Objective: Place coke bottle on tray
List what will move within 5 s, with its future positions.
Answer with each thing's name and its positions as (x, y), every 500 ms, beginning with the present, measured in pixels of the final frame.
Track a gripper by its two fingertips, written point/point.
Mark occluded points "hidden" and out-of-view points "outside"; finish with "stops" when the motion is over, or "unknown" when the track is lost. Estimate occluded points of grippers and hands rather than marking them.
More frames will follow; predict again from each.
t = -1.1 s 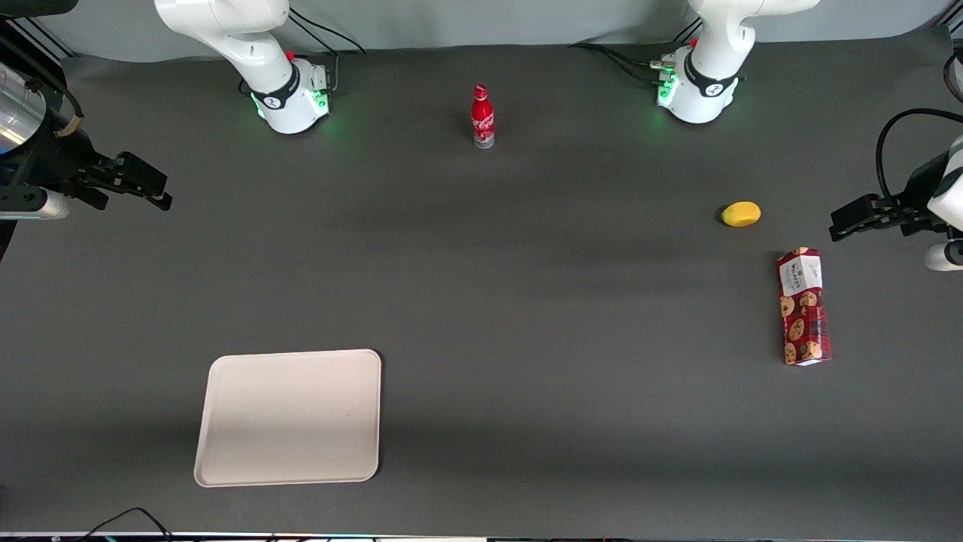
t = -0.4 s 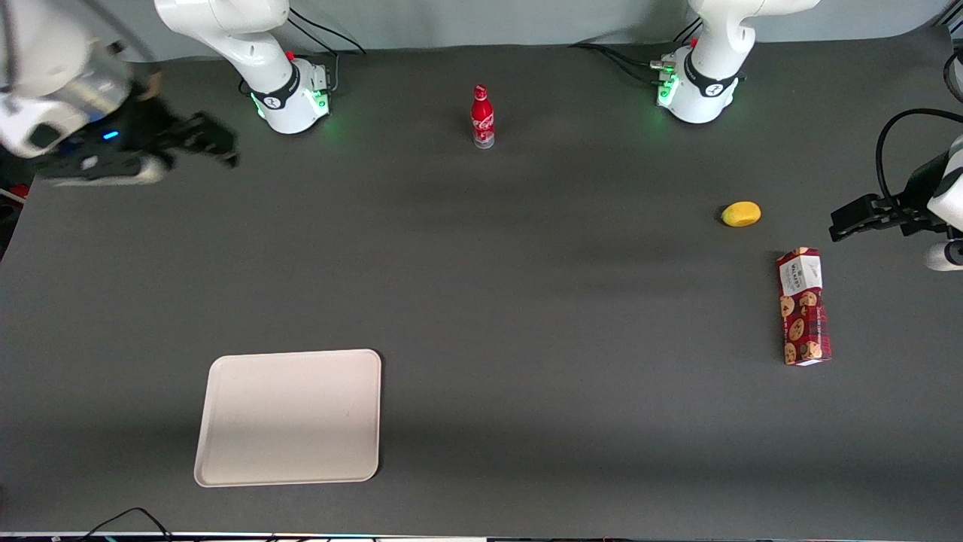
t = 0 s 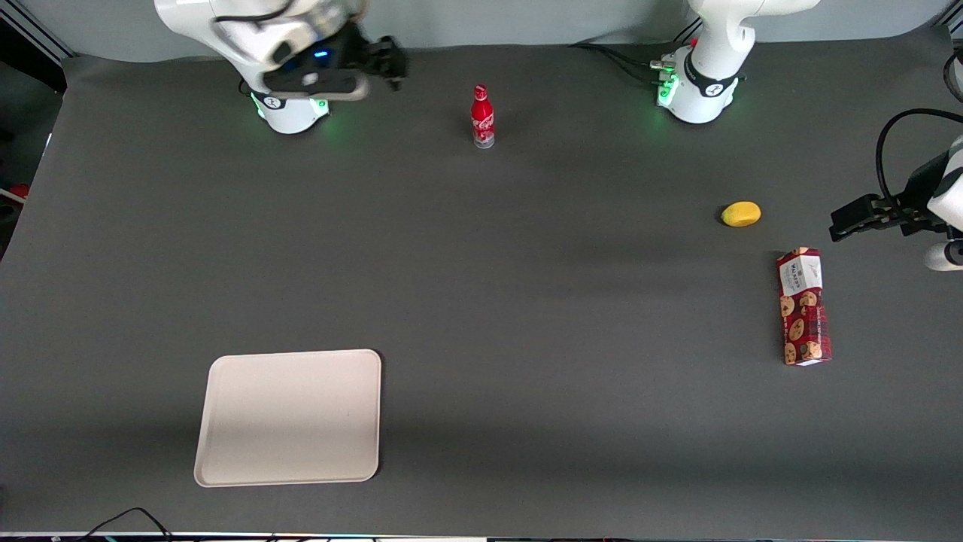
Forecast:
left gripper: (396, 89)/(394, 75) (501, 75)/(466, 65) (500, 82)/(459, 76) (500, 89)/(460, 84) (500, 96)/(460, 91) (500, 100)/(461, 96) (500, 99)/(462, 95) (499, 98)/(464, 93) (491, 97)/(471, 94) (489, 95)/(471, 93) (477, 95)/(457, 94)

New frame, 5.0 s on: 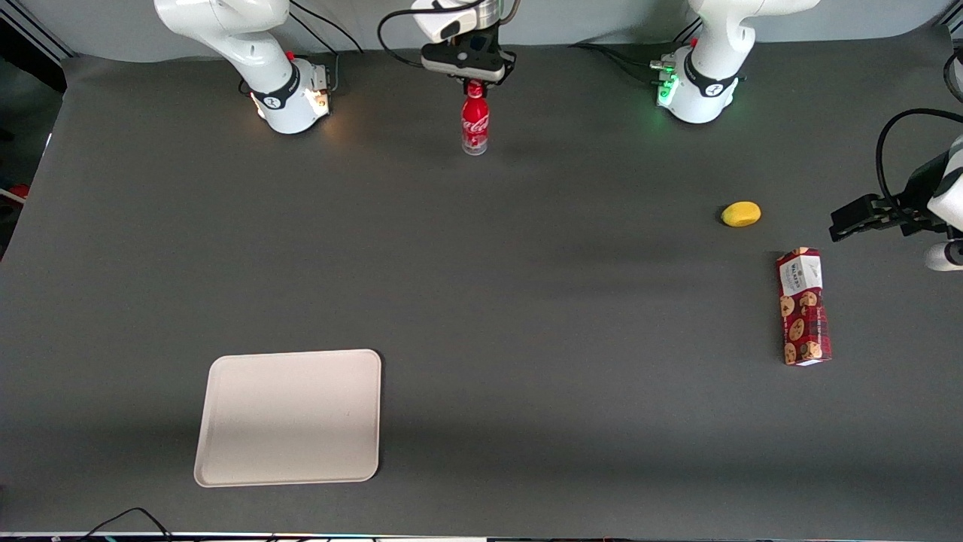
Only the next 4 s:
red coke bottle: (476, 120) (371, 167) (268, 226) (198, 313) (195, 373) (202, 384) stops
left gripper: (484, 92)/(465, 90) (372, 138)/(355, 141) (256, 201)/(242, 210) (173, 298)/(164, 311) (173, 362)/(166, 376) (181, 374)/(174, 389) (187, 363)/(169, 390) (187, 303)/(171, 315) (184, 236)/(182, 226)

